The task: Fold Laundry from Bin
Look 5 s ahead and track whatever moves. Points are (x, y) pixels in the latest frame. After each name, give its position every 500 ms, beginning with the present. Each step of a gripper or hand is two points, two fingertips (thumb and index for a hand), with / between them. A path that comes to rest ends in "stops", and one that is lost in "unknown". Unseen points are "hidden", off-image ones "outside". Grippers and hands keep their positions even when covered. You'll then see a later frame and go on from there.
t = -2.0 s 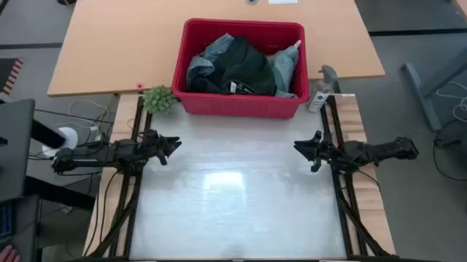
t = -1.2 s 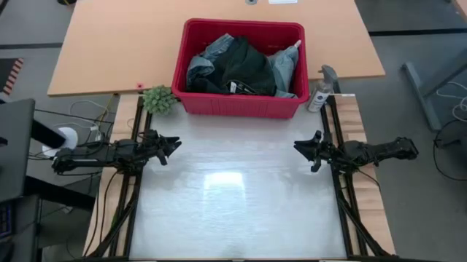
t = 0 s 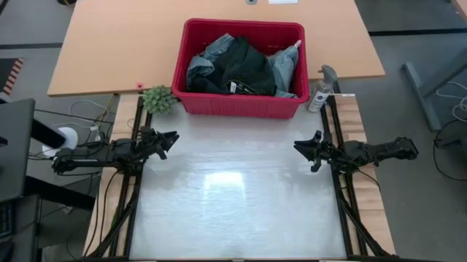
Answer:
hand on the left: outside outside outside outside (191, 258)/(207, 237) (190, 254)/(209, 230) (186, 251)/(204, 228) (182, 251)/(198, 229) (188, 253)/(205, 232) (191, 251)/(210, 229) (191, 246)/(207, 226)
robot's left gripper: (177, 132)/(179, 136) (177, 133)/(179, 136) (173, 121)/(173, 124) (207, 97)/(213, 110) (233, 65)/(236, 79) (236, 73)/(236, 86) (231, 79)/(230, 90) (226, 80)/(225, 91) (230, 84)/(227, 95) (229, 89)/(228, 92) (230, 74)/(230, 74)
robot's right gripper: (293, 147)/(293, 143) (293, 145)/(294, 141) (309, 121)/(309, 119) (322, 113)/(325, 106) (319, 116)/(322, 107) (317, 117)/(320, 109) (314, 119)/(318, 111) (314, 119)/(318, 111) (314, 119)/(317, 111) (315, 117)/(318, 110) (309, 111)/(315, 104)

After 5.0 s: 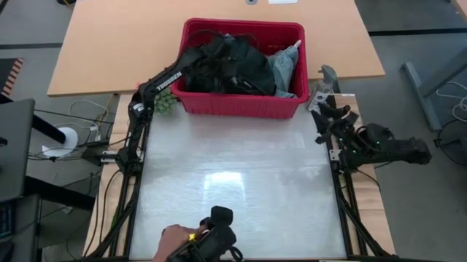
hand on the left: (191, 246)/(207, 226) (188, 246)/(204, 226) (184, 246)/(200, 224) (180, 246)/(195, 222) (178, 246)/(192, 222) (178, 248)/(191, 224) (188, 255)/(202, 238) (205, 261)/(224, 253) (208, 259)/(225, 240) (206, 258)/(223, 240) (205, 257)/(220, 240)
hand on the right: outside outside outside outside outside (300, 261)/(305, 256) (303, 260)/(310, 252) (306, 259)/(313, 247) stops
robot's left gripper: (230, 74)/(230, 74) (229, 68)/(229, 68) (225, 57)/(225, 57) (223, 49)/(223, 49) (224, 50)/(224, 50) (228, 49)/(228, 50) (234, 56)/(237, 66) (251, 88)/(248, 99) (245, 81)/(243, 91) (242, 87)/(240, 95) (238, 90)/(238, 91)
robot's right gripper: (309, 111)/(315, 104) (280, 95)/(290, 87) (262, 84)/(270, 75) (264, 90)/(270, 80) (257, 90)/(261, 79) (260, 82)/(260, 81) (263, 75)/(264, 74) (265, 63)/(266, 63) stops

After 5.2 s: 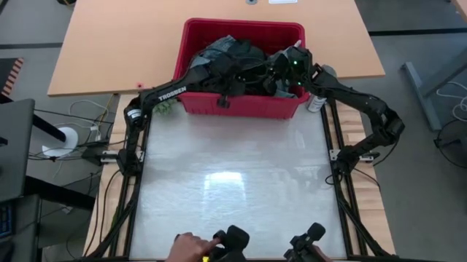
dark blue jeans: (240, 70) (239, 64) (237, 57) (237, 52) (233, 87) (235, 116) (235, 127) (231, 137) (227, 146) (224, 146) (223, 148)
hand on the left: (204, 257)/(220, 239) (192, 258)/(207, 245) (175, 261)/(187, 258) outside outside outside outside outside outside outside outside
robot's left gripper: (238, 85)/(238, 85) (237, 52)/(237, 52) (234, 31)/(234, 31) (214, 25)/(214, 25) (197, 81)/(197, 81) (223, 127)/(223, 127) (212, 161)/(212, 161) (194, 178)/(194, 178) (195, 190)/(195, 190) (194, 194)/(194, 194) (190, 201)/(190, 202)
robot's right gripper: (264, 64)/(265, 64) (272, 41)/(273, 40) (280, 23)/(280, 22) (279, 26)/(280, 25) (277, 88)/(277, 87) (271, 145)/(271, 144) (269, 165)/(268, 163) (257, 197)/(256, 196) (259, 192)/(258, 191) (254, 202)/(253, 201) (247, 204)/(246, 203)

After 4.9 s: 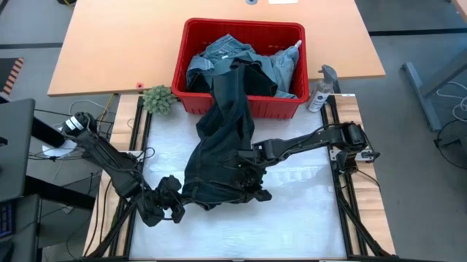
dark blue jeans: (223, 148) (224, 149) (225, 149) (226, 149) (226, 149) (226, 149) (226, 149) (228, 149) (230, 149) (227, 149) (219, 163)
robot's left gripper: (191, 201)/(191, 202) (191, 211)/(193, 218) (200, 185)/(204, 194) (203, 171)/(209, 178) (205, 160)/(211, 167) (205, 161)/(212, 168) (205, 162)/(212, 169) (205, 163)/(212, 170) (206, 165)/(212, 172) (193, 171)/(197, 179) (180, 156)/(184, 162)
robot's right gripper: (247, 204)/(246, 203) (249, 207)/(245, 200) (241, 192)/(236, 183) (261, 175)/(256, 165) (238, 118)/(243, 109) (235, 89)/(243, 84) (235, 87)/(238, 86) (236, 86)/(237, 86) (233, 152)/(233, 151) (206, 198)/(206, 196) (214, 178)/(212, 176)

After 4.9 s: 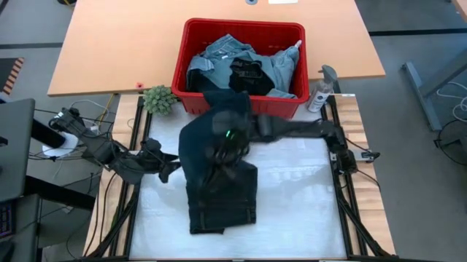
dark blue jeans: (219, 162) (221, 169) (222, 170) (222, 170) (222, 170) (224, 164) (227, 180) (230, 193) stops
robot's left gripper: (180, 157)/(184, 163) (181, 157)/(186, 164) (186, 161)/(191, 168) (188, 162)/(193, 169) (187, 160)/(193, 167) (187, 159)/(193, 165) (188, 160)/(193, 166) (188, 163)/(193, 170) (192, 181)/(193, 190) (178, 172)/(177, 182) (192, 178)/(194, 189)
robot's right gripper: (209, 188)/(207, 185) (249, 158)/(248, 155) (234, 120)/(233, 108) (230, 101)/(234, 92) (230, 98)/(231, 97) (229, 103)/(230, 101) (243, 150)/(244, 149) (257, 167)/(257, 165) (262, 179)/(263, 178) (217, 151)/(220, 150) (261, 138)/(266, 130)

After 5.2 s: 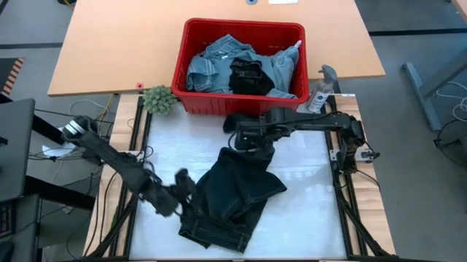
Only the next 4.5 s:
dark blue jeans: (231, 195) (231, 195) (232, 196) (228, 198) (210, 199) (203, 199) (203, 199) (206, 196) (210, 193) (215, 189)
robot's left gripper: (206, 193)/(207, 205) (193, 201)/(199, 210) (186, 204)/(194, 212) (198, 219)/(199, 221) (160, 212)/(160, 212) (151, 206)/(152, 207) stops
robot's right gripper: (265, 139)/(266, 130) (264, 138)/(264, 129) (265, 135)/(265, 127) (268, 136)/(267, 127) (269, 142)/(265, 132) (244, 146)/(240, 138) (244, 146)/(241, 140) (240, 148)/(237, 142) (248, 134)/(248, 134) (289, 149)/(289, 149)

